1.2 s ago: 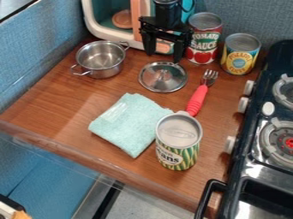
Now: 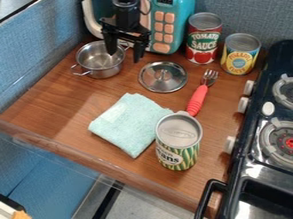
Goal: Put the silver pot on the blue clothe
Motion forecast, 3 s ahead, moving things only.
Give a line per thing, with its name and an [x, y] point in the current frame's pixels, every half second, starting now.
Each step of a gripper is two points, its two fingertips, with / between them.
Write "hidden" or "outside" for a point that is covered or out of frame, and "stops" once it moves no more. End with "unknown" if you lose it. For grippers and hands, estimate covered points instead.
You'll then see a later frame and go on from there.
silver pot: [100, 59] [100, 59] [99, 60] [96, 56] [103, 61] [119, 83] [128, 102]
black robot gripper: [111, 55]/[136, 63] [110, 66]/[130, 73] [113, 68]/[123, 75] [114, 61]/[121, 68] [124, 65]/[132, 72] [141, 89]/[148, 96] [149, 112]/[156, 118]

